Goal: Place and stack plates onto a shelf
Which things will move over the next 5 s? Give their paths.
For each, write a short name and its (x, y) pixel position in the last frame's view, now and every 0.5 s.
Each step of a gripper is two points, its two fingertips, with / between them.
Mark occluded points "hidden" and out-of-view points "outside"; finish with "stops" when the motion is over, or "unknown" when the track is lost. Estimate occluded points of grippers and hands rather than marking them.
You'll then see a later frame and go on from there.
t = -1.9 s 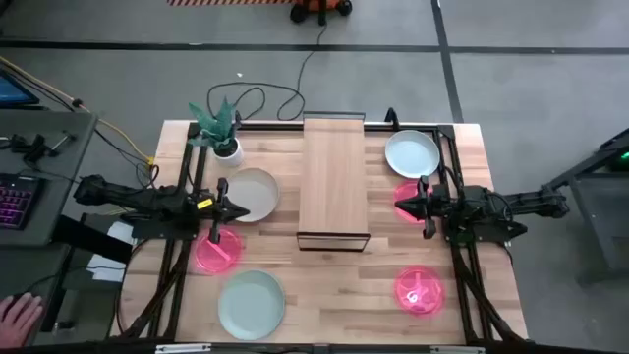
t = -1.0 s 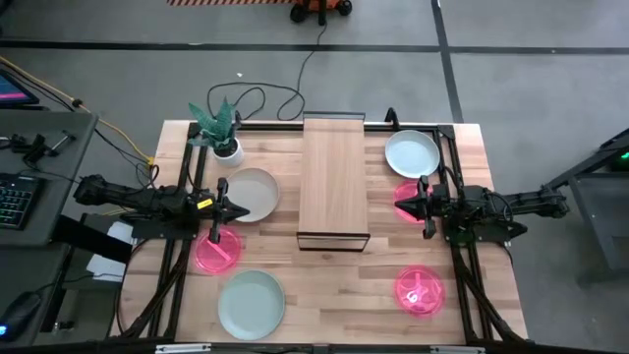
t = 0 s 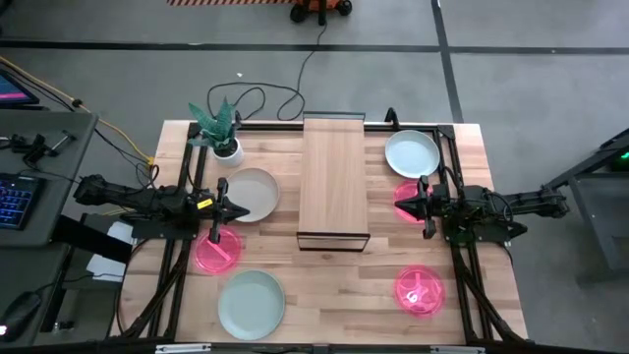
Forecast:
robot's right gripper: (395, 205)/(395, 205) (395, 205)/(395, 204) (395, 205)/(395, 205) (395, 205)/(395, 204) (395, 205)/(395, 205) (395, 202)/(395, 202) (422, 153)/(422, 153) (403, 154)/(405, 154) (423, 168)/(432, 173) (423, 171)/(429, 178) (422, 173)/(429, 180)

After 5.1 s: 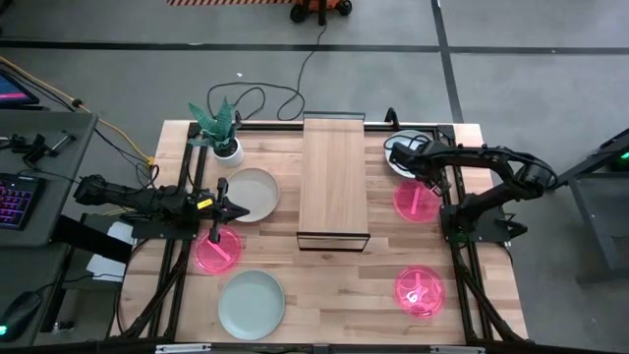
light blue plate: (412, 153) (415, 157) (419, 160) (408, 160) (404, 162) stops
translucent pink plate: (416, 201) (416, 207) (416, 212) stops
robot's right gripper: (422, 173)/(429, 179) (426, 174)/(429, 176) (429, 184)/(432, 186) (424, 180)/(426, 182) (421, 180)/(424, 182) (422, 179)/(425, 181) (427, 170)/(430, 171) (424, 170)/(427, 171) (429, 172)/(433, 174) (424, 174)/(432, 178) (422, 178)/(425, 180)

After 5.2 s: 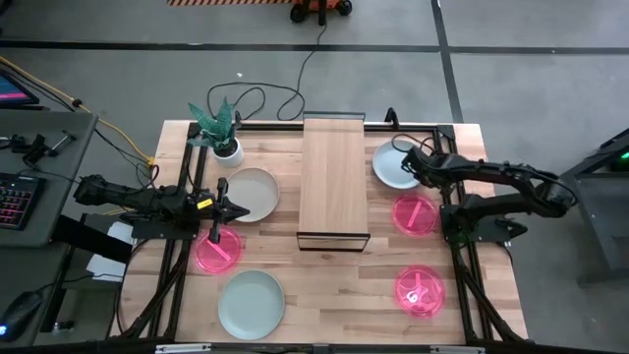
light blue plate: (399, 164) (378, 159) (356, 153) (335, 148) stops
robot's right gripper: (423, 176)/(424, 177) (433, 155)/(433, 155) (400, 121)/(400, 121) (362, 138)/(362, 138) (365, 136)/(365, 136) (365, 135)/(365, 135) (361, 133)/(367, 134) (380, 146)/(387, 143) (412, 176)/(418, 172) (412, 212)/(419, 211) (415, 215)/(416, 215)

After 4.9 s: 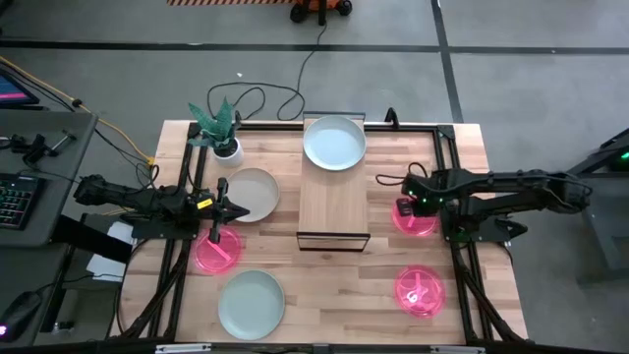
translucent pink plate: (415, 213) (407, 206) (400, 199) (400, 199) (400, 199) (400, 198) (394, 197) (380, 195) stops
robot's right gripper: (416, 216)/(418, 216) (410, 205)/(410, 205) (397, 189)/(397, 189) (409, 175)/(409, 175) (419, 195)/(429, 194) (413, 200)/(422, 201) (417, 197)/(417, 197) (412, 191)/(412, 191) (407, 188)/(408, 189) (398, 185)/(404, 188) (397, 190)/(403, 192)

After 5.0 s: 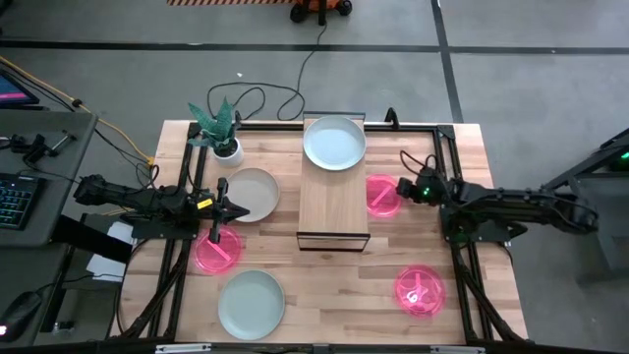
translucent pink plate: (380, 195) (376, 186) (374, 172) (395, 160) (390, 166) (354, 188) (335, 200) stops
robot's right gripper: (397, 190)/(403, 192) (400, 192)/(400, 192) (394, 176)/(394, 176) (417, 174)/(417, 174) (434, 138)/(434, 138) (376, 175)/(376, 175) (359, 190)/(359, 190) (355, 191)/(355, 191) (356, 189)/(357, 189) (370, 180)/(374, 180) (391, 158)/(393, 154)

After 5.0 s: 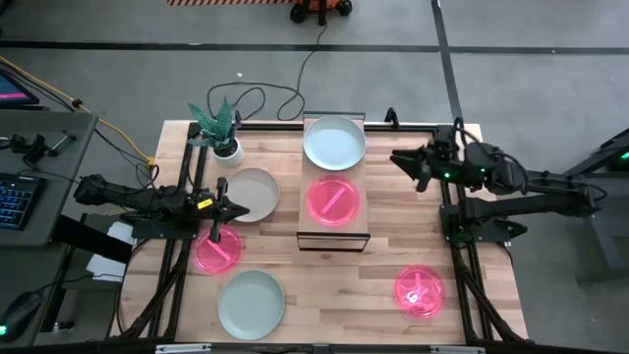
robot's left gripper: (250, 211)/(250, 211) (250, 201)/(250, 201) (228, 172)/(228, 172) (233, 232)/(230, 240) (242, 239)/(235, 246) (244, 237)/(238, 243) (238, 238)/(231, 244) (241, 243)/(234, 249) (237, 246)/(231, 252) stops

